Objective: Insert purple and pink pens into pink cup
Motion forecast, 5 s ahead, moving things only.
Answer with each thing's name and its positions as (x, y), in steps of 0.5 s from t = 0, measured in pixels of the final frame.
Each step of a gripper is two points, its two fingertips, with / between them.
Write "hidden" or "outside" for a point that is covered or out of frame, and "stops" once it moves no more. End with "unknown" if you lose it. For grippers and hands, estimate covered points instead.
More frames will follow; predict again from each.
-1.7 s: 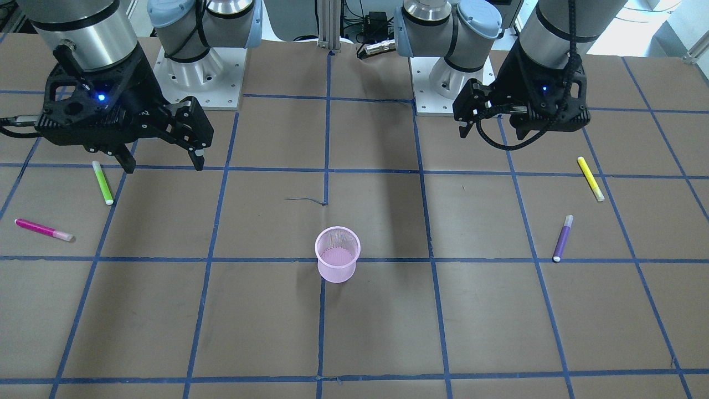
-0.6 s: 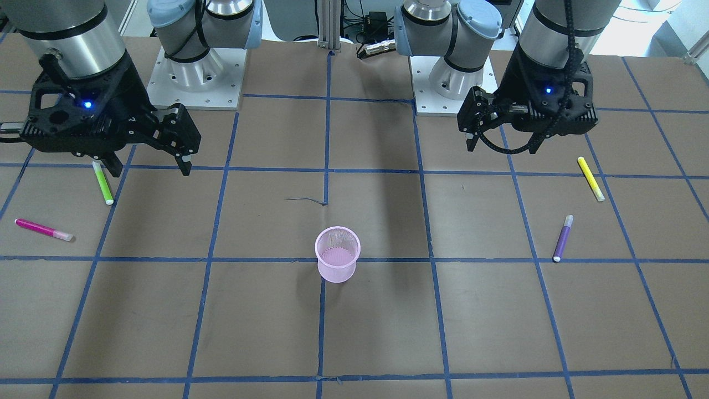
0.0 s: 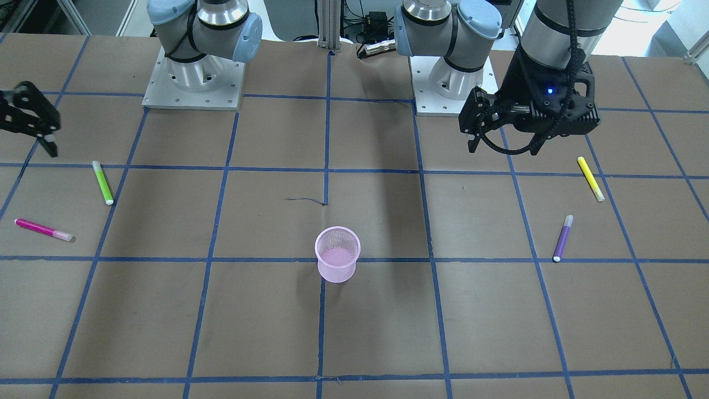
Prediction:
pink pen: (44, 229) (44, 229) (44, 229) (44, 229) (44, 229) (45, 228) (46, 227) (47, 226) (49, 218) (51, 210) (102, 217)
robot's left gripper: (528, 152)/(472, 150) (531, 152)/(475, 149) (528, 158)/(474, 155) (557, 183)/(507, 176) (590, 204)/(545, 197) (593, 237)/(552, 221) (586, 248)/(549, 231) (582, 254)/(547, 235) (581, 256)/(547, 236) (579, 256)/(545, 237) (576, 259)/(547, 243)
robot's right gripper: (52, 154)/outside outside outside (14, 200)/outside (29, 199)/(5, 228) (34, 204)/(13, 229) (35, 209)/(19, 229) (33, 214)/(25, 225) (25, 212)/(20, 219) (17, 198)/(11, 205) (82, 202)/(76, 210)

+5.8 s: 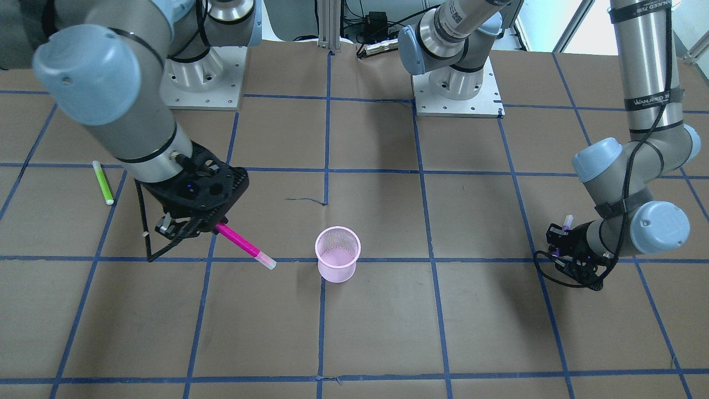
pink pen: (245, 245) (276, 239) (308, 234) (319, 237) (324, 243) (330, 249) stops
purple pen: (563, 238) (563, 238) (564, 238) (536, 236) (500, 234) (465, 231) (401, 247) (367, 253) (357, 248) (349, 248) (345, 255)
robot's left gripper: (561, 252)/(549, 246) (562, 255)/(556, 251) (562, 258)/(555, 254) (555, 255)/(547, 251) (548, 248)/(539, 243) (471, 247)/(462, 243) (386, 268)/(376, 265) (354, 281)/(345, 279) (347, 271)/(339, 268) (347, 262)/(338, 259) (368, 265)/(331, 254)
robot's right gripper: (222, 221)/(214, 230) (282, 202)/(276, 210) (298, 209)/(294, 216) (298, 215)/(294, 222) (311, 217)/(285, 244) (237, 197)/(180, 222) (188, 157)/(126, 169) (189, 155)/(126, 165) stops

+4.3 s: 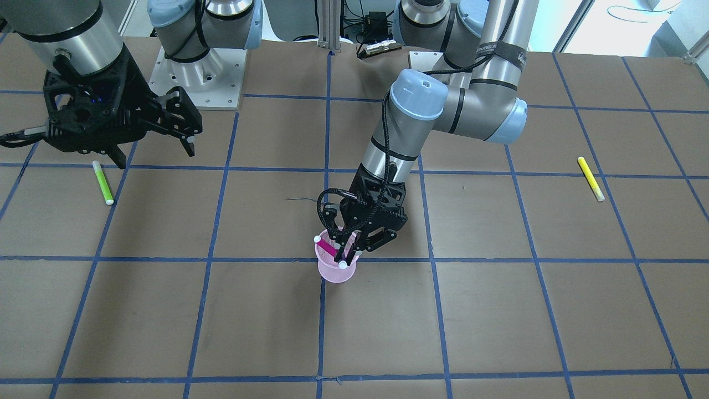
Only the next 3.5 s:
purple pen: (351, 245) (347, 252) (342, 258) stops
robot's left gripper: (345, 263)/(337, 260) (356, 263)/(332, 255) (390, 265)/(343, 253) (466, 226)/(417, 218) (510, 162)/(459, 159) (511, 152)/(459, 149) (512, 155)/(459, 151) (513, 158)/(461, 154)

